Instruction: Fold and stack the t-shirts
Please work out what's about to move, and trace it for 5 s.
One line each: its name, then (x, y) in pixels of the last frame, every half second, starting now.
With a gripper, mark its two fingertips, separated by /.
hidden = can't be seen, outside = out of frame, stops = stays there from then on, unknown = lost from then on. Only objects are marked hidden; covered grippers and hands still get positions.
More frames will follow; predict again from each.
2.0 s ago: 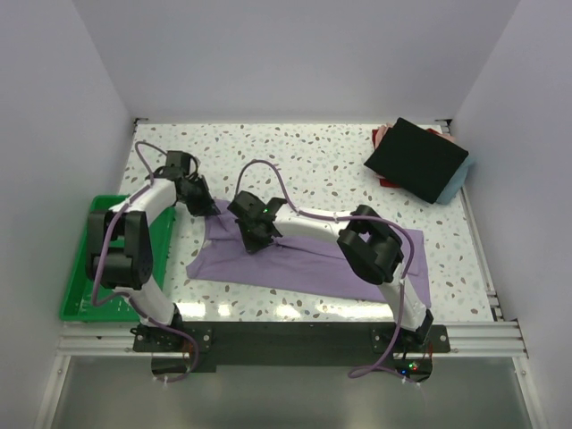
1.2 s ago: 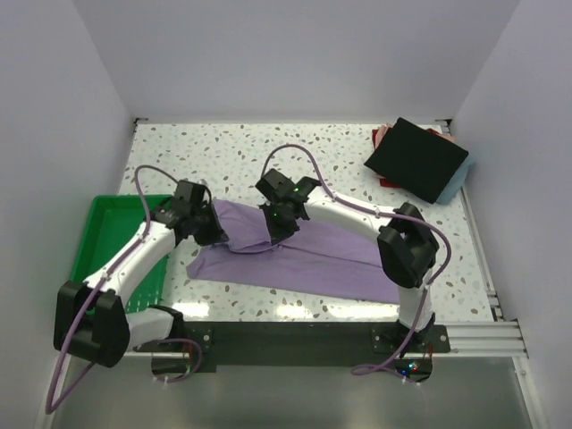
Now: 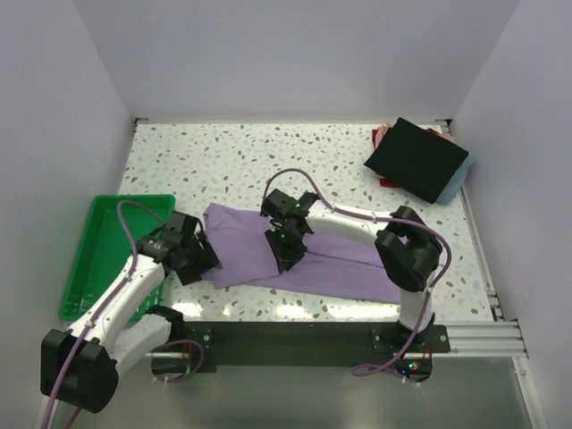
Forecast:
purple t-shirt: (311, 256) (311, 256) (311, 253) (310, 241) (301, 232) (299, 228) (298, 228) (278, 227) (275, 223) stops
robot's left gripper: (202, 277)/(220, 265) (216, 244)/(234, 232) (226, 234)/(245, 224) (236, 186)/(255, 179) (248, 158)/(267, 151) (249, 157)/(269, 150) (246, 172)/(267, 164) (256, 156)/(276, 151) (267, 151)/(286, 147) (249, 155)/(275, 153) (212, 263)/(240, 257)
robot's right gripper: (281, 271)/(285, 269) (306, 237)/(314, 236) (343, 237)/(351, 238) (342, 241)/(349, 242) (328, 242)/(336, 244) (330, 242)/(339, 244) (327, 272)/(335, 274) (281, 283)/(289, 284) (276, 275)/(285, 276) (314, 298)/(324, 298) (307, 301)/(317, 301)

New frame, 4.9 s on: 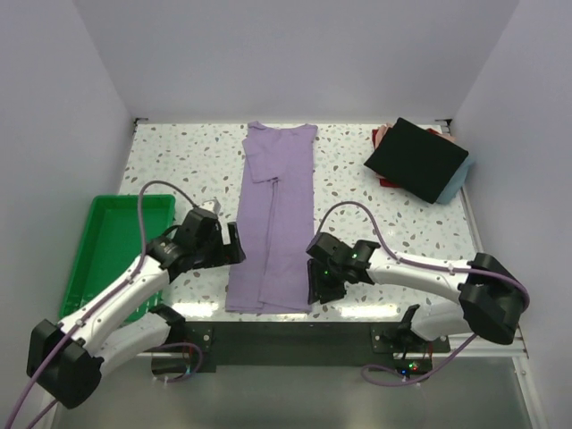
purple t-shirt: (274, 223) (274, 223) (274, 223) (274, 223) (275, 222) (276, 221) (277, 213) (279, 199) (278, 188) (278, 183) (279, 182)
robot's left gripper: (216, 260)/(244, 255) (207, 272)/(236, 265) (212, 291)/(235, 286) (220, 304)/(232, 301) (230, 303)/(231, 303) (232, 300)/(232, 300) (239, 282)/(239, 282) (245, 245)/(245, 245) (243, 201)/(243, 201) (241, 184)/(241, 184) (245, 182)/(245, 182)
robot's right gripper: (309, 302)/(319, 301) (308, 307)/(316, 307) (309, 309)/(309, 309) (309, 310)/(309, 310) (308, 310)/(308, 310) (313, 308)/(313, 308) (312, 289)/(312, 289) (313, 245)/(313, 245) (306, 205)/(306, 205) (309, 189)/(309, 189) (311, 188)/(311, 188)

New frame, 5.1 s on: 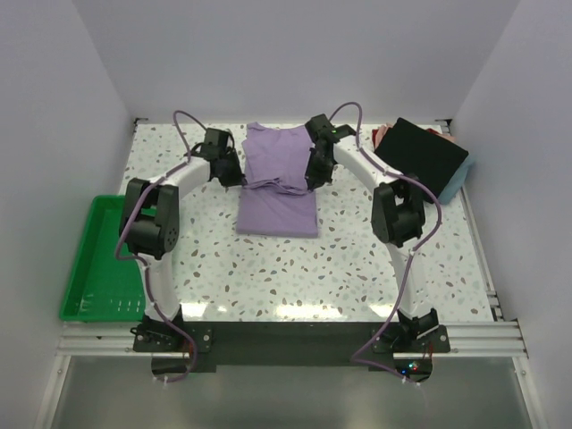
robot's left gripper: (245, 182)/(245, 182) (226, 181)/(248, 172) (228, 207)/(249, 201) (226, 228)/(248, 222) (222, 231)/(244, 226) (221, 234)/(241, 228) (223, 233)/(239, 228) (228, 232)/(237, 229) (235, 230)/(238, 229) (233, 235)/(233, 235) (231, 241)/(231, 241)
robot's right gripper: (311, 188)/(311, 188) (305, 179)/(316, 182) (312, 200)/(322, 203) (312, 227)/(320, 229) (315, 235)/(320, 236) (312, 238)/(312, 238) (311, 238)/(311, 238) (311, 238)/(311, 238) (311, 238)/(311, 238) (312, 239)/(312, 239) (316, 241)/(316, 241)

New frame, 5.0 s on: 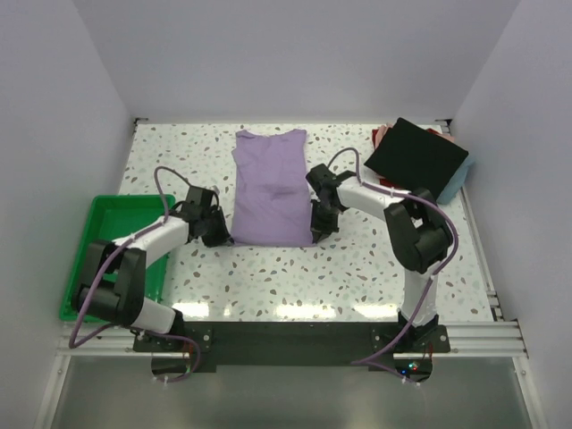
purple t-shirt: (272, 189) (276, 202) (280, 213) (280, 207) (281, 203) (283, 200) (283, 196) stops
robot's left gripper: (231, 241)/(231, 241) (236, 247)/(236, 247) (232, 254)/(232, 254) (239, 220)/(239, 220) (238, 192)/(238, 192) (241, 176)/(241, 176) (244, 170)/(244, 170) (226, 164)/(246, 152) (226, 185)/(247, 176) (235, 196)/(254, 189) (246, 195)/(251, 193)
robot's right gripper: (316, 241)/(316, 241) (324, 249)/(324, 249) (333, 253)/(333, 253) (333, 225)/(333, 225) (327, 190)/(327, 190) (323, 174)/(323, 174) (322, 165)/(322, 165) (305, 149)/(322, 157) (303, 162)/(326, 171) (306, 185)/(328, 193) (308, 183)/(328, 192)

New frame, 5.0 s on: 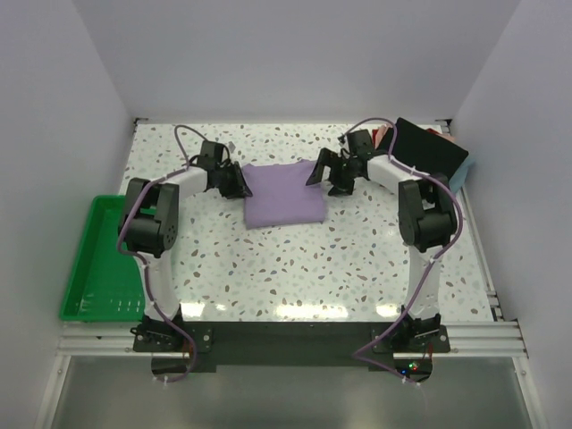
purple t-shirt: (283, 194) (283, 194) (283, 194) (284, 194) (298, 195) (333, 174) (351, 154) (369, 136) (393, 134) (405, 140) (408, 147)
robot's left gripper: (247, 195)/(251, 194) (250, 195)/(251, 194) (251, 194)/(252, 194) (249, 194)/(260, 189) (237, 193)/(257, 184) (234, 193)/(252, 184) (232, 199)/(251, 191) stops
robot's right gripper: (308, 183)/(328, 193) (301, 180)/(318, 190) (288, 184)/(303, 191) (297, 191)/(297, 191) (316, 188)/(317, 188) (344, 153)/(345, 153) (370, 124)/(371, 125) (379, 114)/(380, 115) (411, 107)/(412, 108) (418, 126)/(419, 126) (427, 140)/(436, 144)

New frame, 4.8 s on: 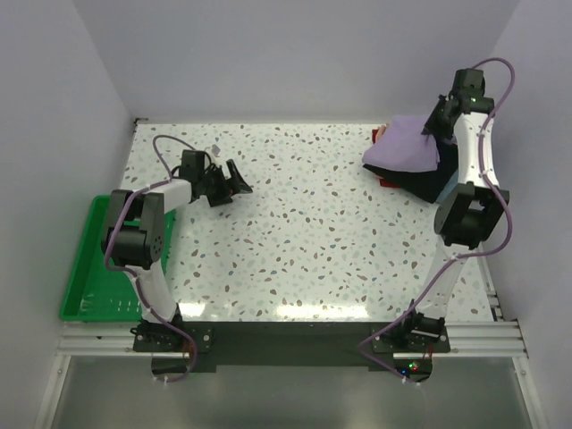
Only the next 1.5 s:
robot's left gripper: (232, 200)/(251, 191) (227, 202)/(247, 193) (222, 174)/(245, 166) (207, 167)/(235, 161)
robot's right gripper: (425, 133)/(426, 134) (425, 136)/(452, 148) (425, 127)/(457, 140) (363, 181)/(392, 189)

